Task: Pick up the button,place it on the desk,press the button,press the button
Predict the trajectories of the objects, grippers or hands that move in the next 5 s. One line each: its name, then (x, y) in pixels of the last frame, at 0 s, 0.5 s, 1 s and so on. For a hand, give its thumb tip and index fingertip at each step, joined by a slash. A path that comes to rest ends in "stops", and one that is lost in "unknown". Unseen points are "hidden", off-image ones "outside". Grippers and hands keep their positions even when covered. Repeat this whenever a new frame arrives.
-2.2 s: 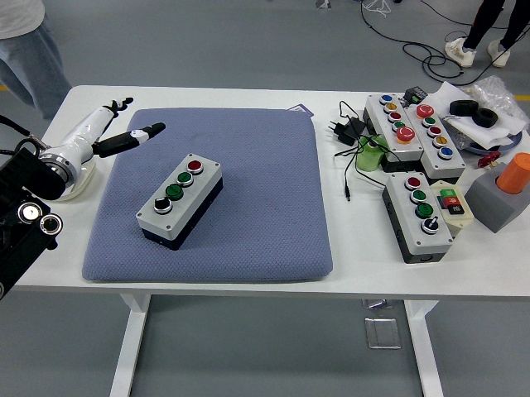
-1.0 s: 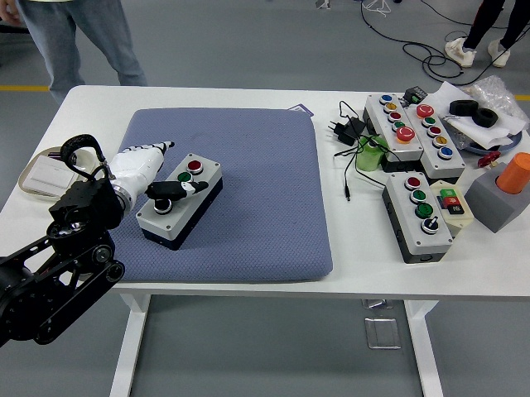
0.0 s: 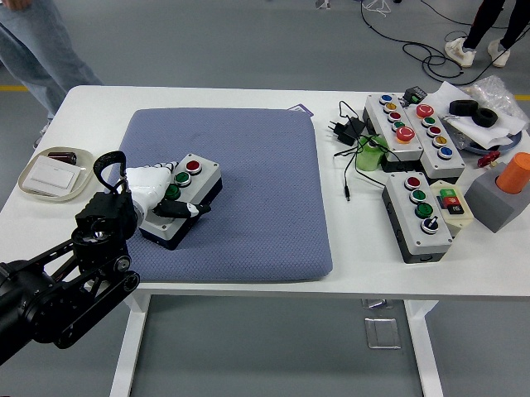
grey four-button control box: (179, 201) (176, 200) (194, 194) (212, 195) (220, 207) (218, 211) (217, 208) stops
white five-fingered robot hand: (210, 208)/(177, 164) (198, 208)/(172, 166) (212, 203)/(193, 160) (227, 209)/(218, 163) (232, 223)/(235, 176) (229, 227)/(233, 181) (222, 225)/(240, 168) (225, 222)/(244, 162) (216, 218)/(238, 166) (204, 209)/(230, 172) (199, 193)/(221, 179)

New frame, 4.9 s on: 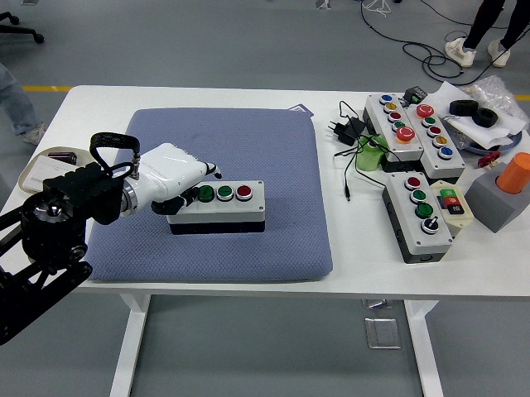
white five-fingered robot hand: (197, 191)/(220, 177) (205, 198)/(226, 188) (205, 203)/(224, 190) (206, 207)/(224, 194) (217, 194)/(240, 179) (220, 196)/(242, 184) (223, 201)/(242, 189) (222, 198)/(243, 185) (221, 192)/(243, 177) (231, 142)/(222, 86) (197, 94)/(183, 52)

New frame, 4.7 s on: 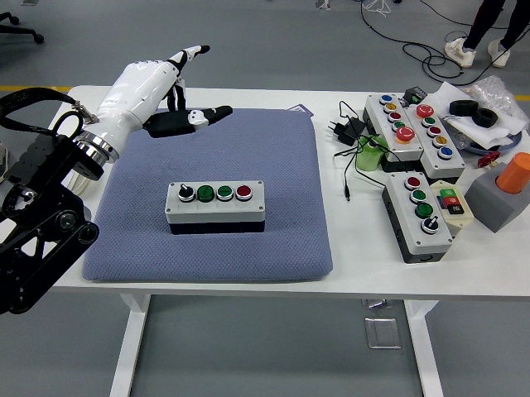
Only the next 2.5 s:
white five-fingered robot hand: (231, 110)/(209, 48) (175, 84)/(165, 55) (133, 71)/(135, 68) (122, 78)/(131, 84) stops

